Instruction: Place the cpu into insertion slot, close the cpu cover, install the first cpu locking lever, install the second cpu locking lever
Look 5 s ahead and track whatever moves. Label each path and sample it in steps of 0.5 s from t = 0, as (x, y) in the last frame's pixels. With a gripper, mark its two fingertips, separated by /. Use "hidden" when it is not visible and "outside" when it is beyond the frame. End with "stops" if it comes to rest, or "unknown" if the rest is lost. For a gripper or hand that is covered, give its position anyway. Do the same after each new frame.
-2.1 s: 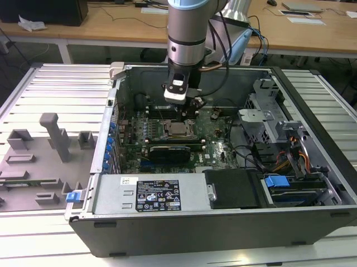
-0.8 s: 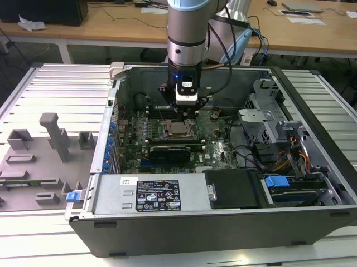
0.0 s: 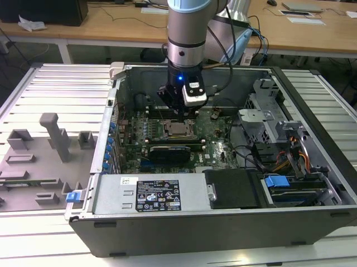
gripper: (182, 121)/(182, 121) (182, 121)/(181, 121) (181, 122)/(181, 122) (181, 124)/(181, 124) (181, 125)/(181, 125) (178, 126)/(178, 126) (175, 127)/(175, 127) (174, 128)/(174, 128) (171, 129)/(171, 129) stops

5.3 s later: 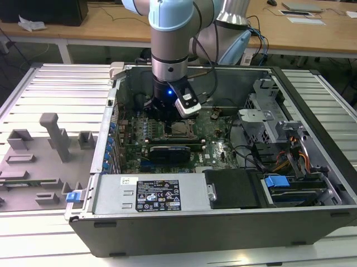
gripper: (169, 130)/(169, 130) (169, 129)/(169, 129) (172, 128)/(172, 128) (178, 128)/(178, 128) (180, 125)/(179, 125) (180, 121)/(180, 121) stops

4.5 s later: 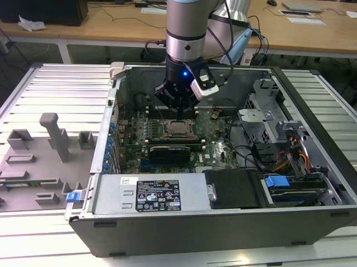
gripper: (180, 119)/(180, 119) (180, 119)/(180, 119) (178, 119)/(178, 119) (176, 119)/(175, 119) (173, 119)/(172, 119) (168, 119)/(168, 119) (163, 119)/(163, 119) (159, 119)/(159, 119) (155, 118)/(155, 118) (154, 115)/(154, 115) (153, 113)/(153, 113)

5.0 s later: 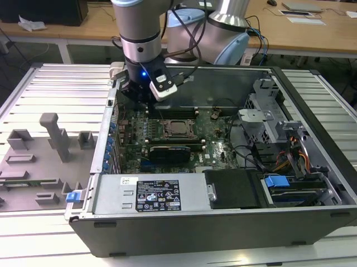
metal CPU locking lever: (160, 113) (164, 114) (167, 114) (171, 115) (174, 115) stops
gripper: (153, 113)/(153, 113) (152, 109)/(152, 109) (152, 108)/(152, 108) (156, 108)/(156, 108) (169, 108)/(169, 108) (171, 108)/(171, 108) (172, 110)/(172, 110) (175, 110)/(175, 110) (176, 111)/(176, 111) (178, 113)/(178, 113) (180, 112)/(180, 112)

